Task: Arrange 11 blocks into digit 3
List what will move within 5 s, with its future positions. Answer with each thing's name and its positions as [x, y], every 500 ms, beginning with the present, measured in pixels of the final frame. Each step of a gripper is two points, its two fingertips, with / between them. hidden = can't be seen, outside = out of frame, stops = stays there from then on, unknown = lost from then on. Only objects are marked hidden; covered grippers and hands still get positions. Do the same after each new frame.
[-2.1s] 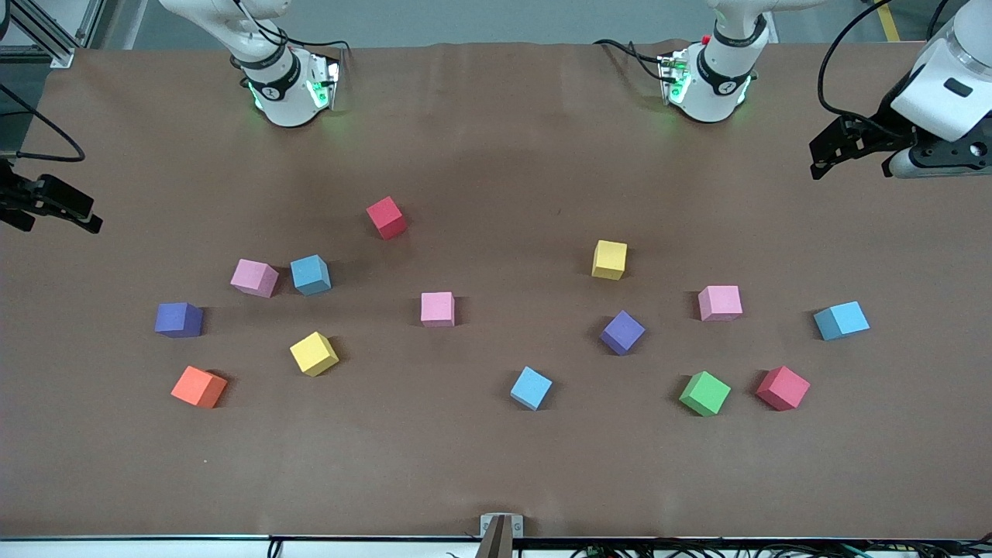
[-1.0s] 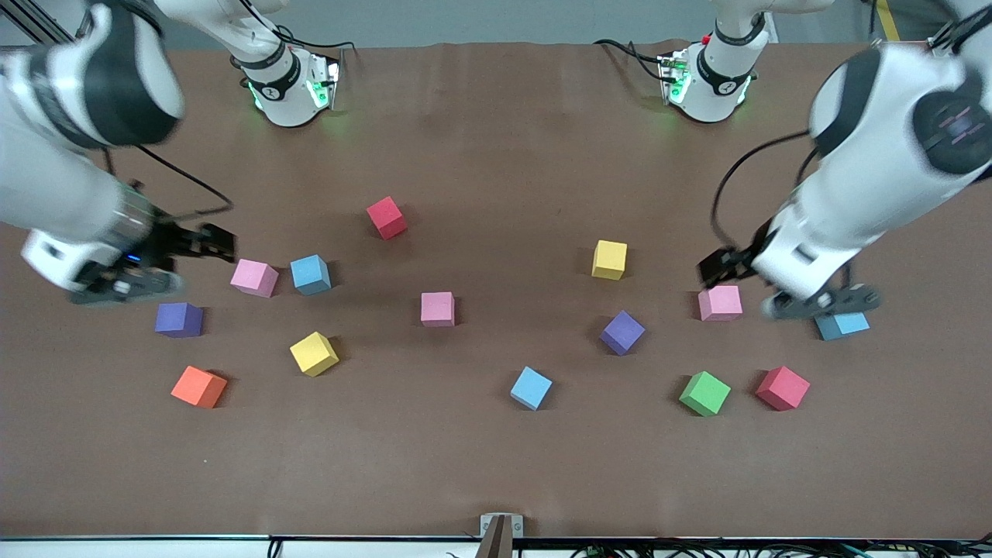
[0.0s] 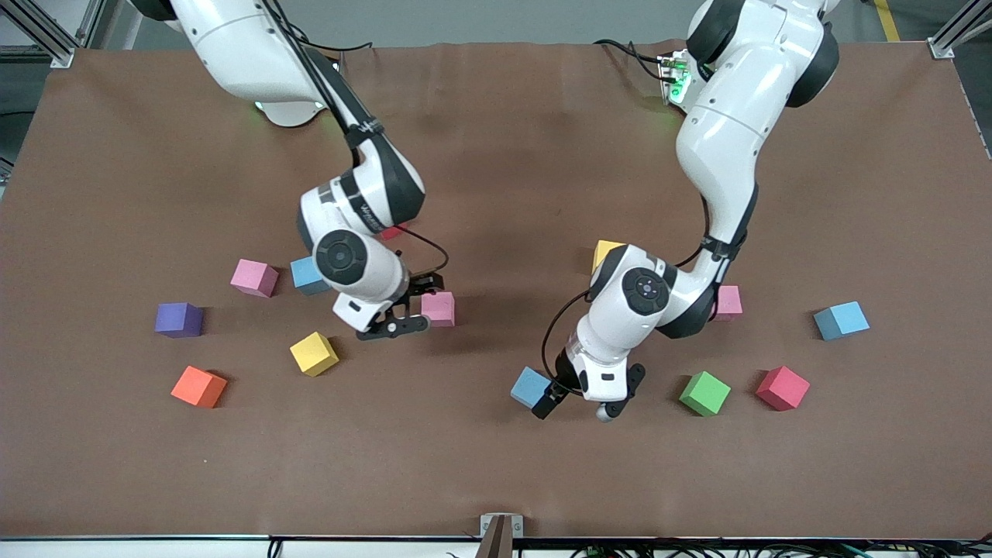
pink cube: [437, 308] [437, 308] [438, 310] [440, 313] [436, 323] [427, 334] [402, 337] [386, 327] [377, 300] [370, 274] [400, 245]
light blue cube: [530, 387] [530, 387] [536, 362] [542, 333] [527, 277] [513, 226] [511, 218] [509, 212] [508, 210] [507, 208] hidden
robot's left gripper: [538, 414]/[561, 384] [525, 406]/[547, 375] [526, 406]/[540, 385] [534, 355]/[552, 342] [513, 260]/[535, 256] [500, 225]/[521, 226] [498, 217]/[519, 220] [495, 210]/[515, 213] [495, 210]/[515, 213] [486, 208]/[520, 215] [494, 234]/[533, 239]
robot's right gripper: [389, 297]/[431, 289] [412, 299]/[453, 293] [417, 301]/[457, 296] [421, 304]/[458, 300] [427, 308]/[451, 307] [415, 320]/[438, 328] [396, 318]/[418, 330] [374, 315]/[395, 331] [351, 276]/[367, 298] [370, 259]/[378, 285] [399, 231]/[402, 255]

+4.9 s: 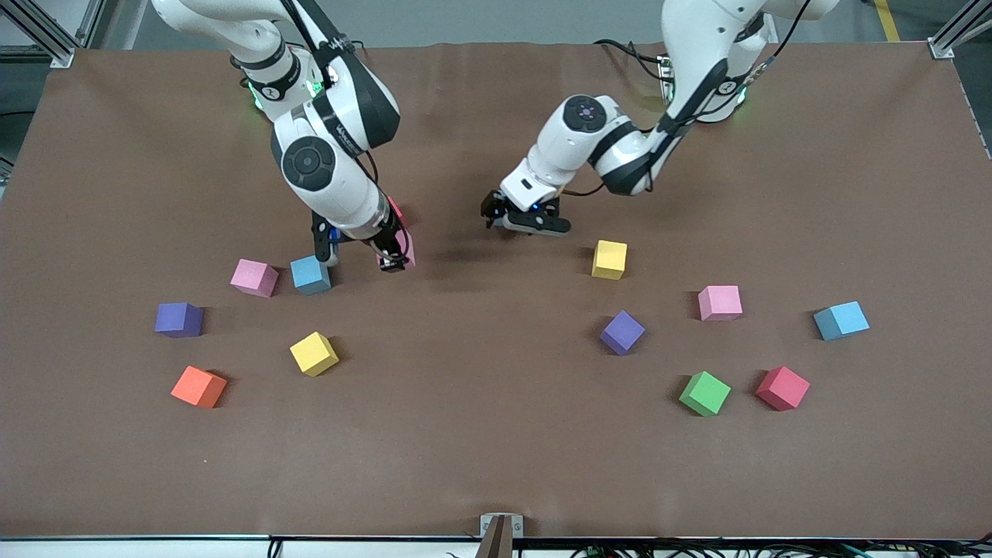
pink cube: [398, 250] [420, 223] [454, 214] [466, 211] [474, 209] stops
yellow cube: [609, 259] [609, 259] [609, 259] hidden [594, 257] [560, 245] [541, 234] [543, 222] [540, 216] stops
robot's left gripper: [489, 227]/[527, 233] [558, 278]/[598, 281] [591, 273]/[633, 281] [585, 264]/[624, 270] [582, 263]/[607, 261] [546, 252]/[563, 239] [545, 248]/[551, 227] [550, 233]/[549, 212] [547, 225]/[545, 205] stops
robot's right gripper: [400, 236]/[403, 260] [429, 205]/[427, 228] [458, 200]/[456, 222] [472, 198]/[470, 219] [480, 196]/[478, 217] stops

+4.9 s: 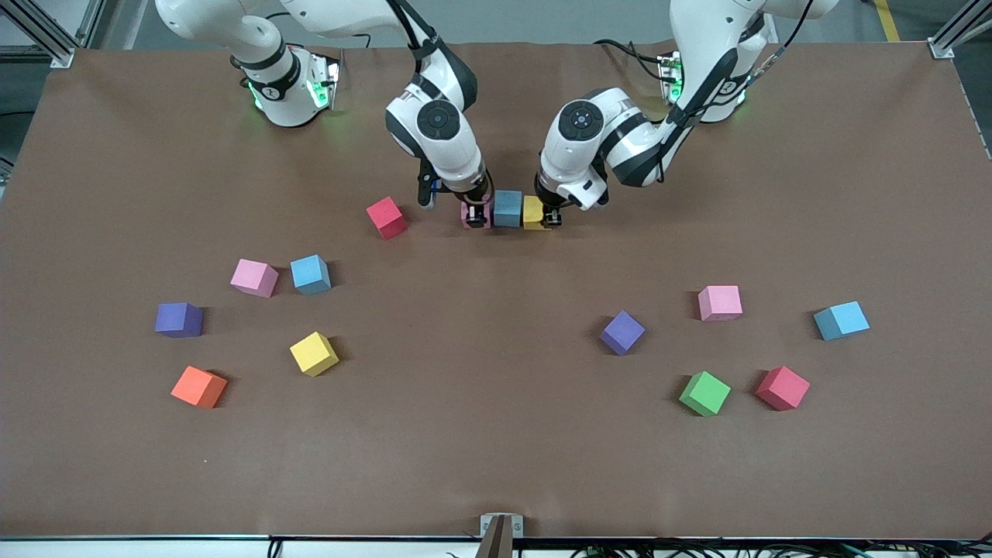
robot's left gripper: [544, 223]/[542, 203] [540, 220]/[538, 201] [539, 218]/[536, 198] [540, 227]/[537, 192] [548, 235]/[545, 198] [577, 247]/[582, 204] [646, 293]/[664, 249] [681, 318]/[709, 278] [697, 348]/[736, 318] [745, 328]/[802, 318] [811, 277]/[882, 271]
robot's right gripper: [482, 200]/[482, 220] [485, 199]/[484, 219] [486, 193]/[485, 228] [485, 191]/[483, 228] [464, 194]/[462, 233] [384, 247]/[400, 282] [312, 286]/[343, 312] [298, 318]/[328, 345] [289, 344]/[311, 374] stops

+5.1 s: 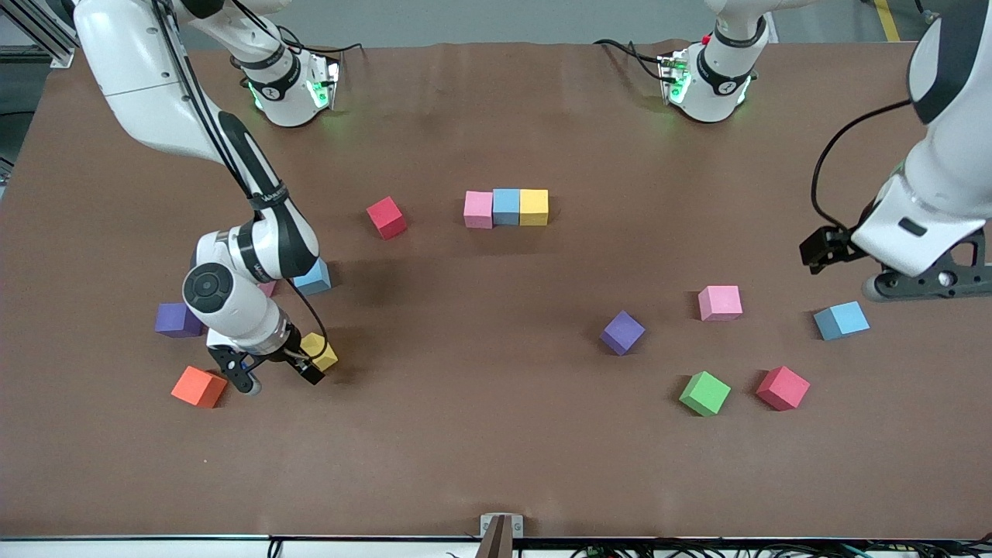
yellow cube: [315, 353] [315, 353] [315, 353] [315, 353] [315, 353] [317, 354] [320, 354] [328, 355] [379, 338] [435, 300] [473, 264]
robot's left gripper: [815, 268]/[887, 263] [847, 228]/[914, 227] [831, 190]/[896, 188] [833, 191]/[898, 189] [836, 190]/[901, 188] [832, 196]/[896, 195] [835, 198]/[900, 196] [831, 203]/[896, 202] [826, 214]/[890, 213] stops
robot's right gripper: [293, 349]/[318, 377] [298, 343]/[324, 371] [290, 340]/[318, 369] [288, 340]/[316, 368] [289, 338]/[317, 366] [293, 338]/[321, 365] [298, 343]/[317, 362] [314, 349]/[331, 364] [355, 336]/[377, 345] [426, 295]/[450, 298] [460, 267]/[483, 263]

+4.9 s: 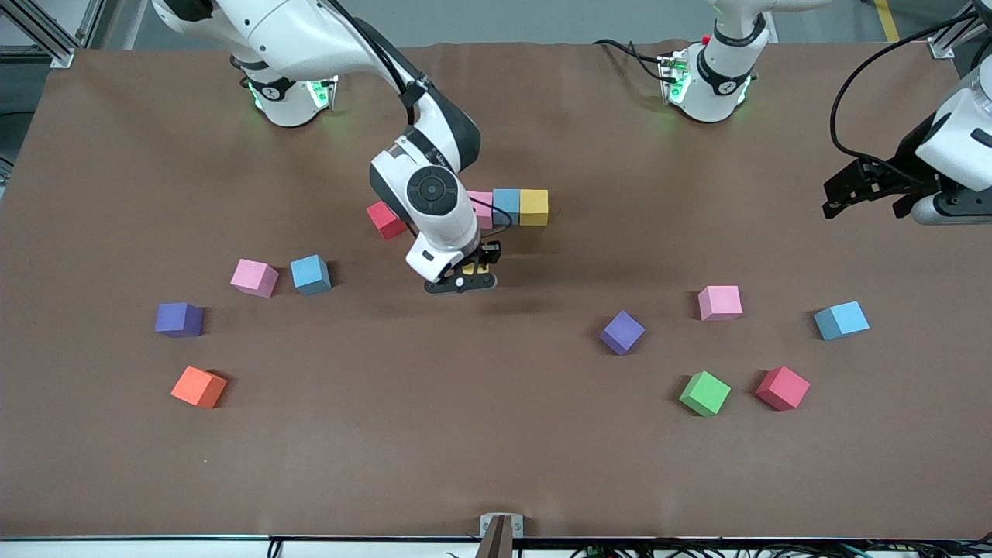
yellow cube: [473, 265] [478, 252] [482, 242] stops
robot's right gripper: [459, 269]/[482, 266] [466, 256]/[488, 252] [472, 246]/[494, 245] [464, 249]/[486, 248] [463, 248]/[485, 246] [466, 246]/[488, 244] stops

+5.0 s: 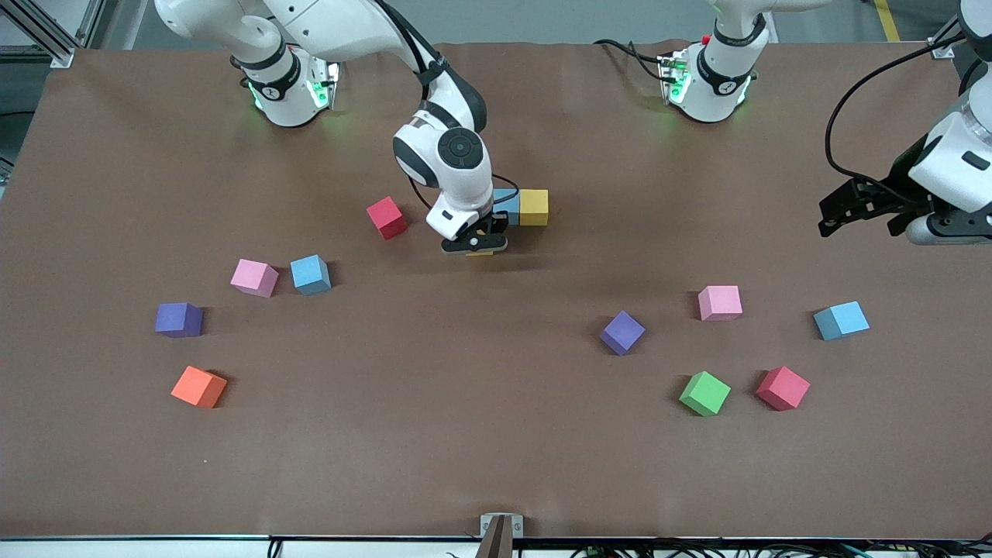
robot's right gripper: [467, 239]/[488, 237] [467, 239]/[488, 237] [467, 238]/[488, 236] [467, 238]/[488, 236] [467, 238]/[488, 236] [466, 237]/[488, 235] [465, 236]/[487, 234] [452, 236]/[491, 235] [401, 254]/[446, 262] [363, 249]/[406, 259] [344, 236]/[386, 229]

